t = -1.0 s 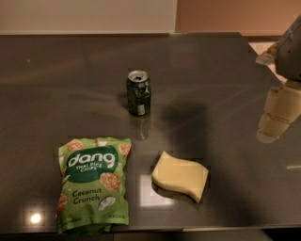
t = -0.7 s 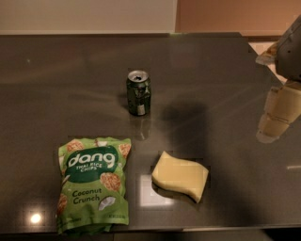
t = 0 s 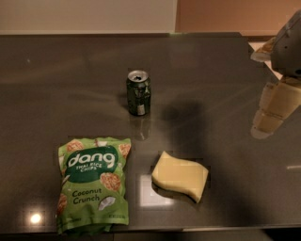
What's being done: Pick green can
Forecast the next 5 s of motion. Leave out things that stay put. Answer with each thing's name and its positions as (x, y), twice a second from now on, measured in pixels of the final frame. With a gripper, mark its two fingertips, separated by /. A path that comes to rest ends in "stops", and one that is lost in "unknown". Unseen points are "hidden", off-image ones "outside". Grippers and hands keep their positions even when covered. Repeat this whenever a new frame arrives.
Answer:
robot gripper: (259, 134)/(253, 57) (242, 125)/(240, 53) (226, 119)/(229, 51) (210, 114)/(217, 50) (196, 112)/(205, 51) (182, 110)/(194, 52) (169, 108)/(183, 53) (156, 105)/(173, 55) (146, 103)/(164, 58) (141, 101)/(157, 63) (140, 95)/(150, 70)

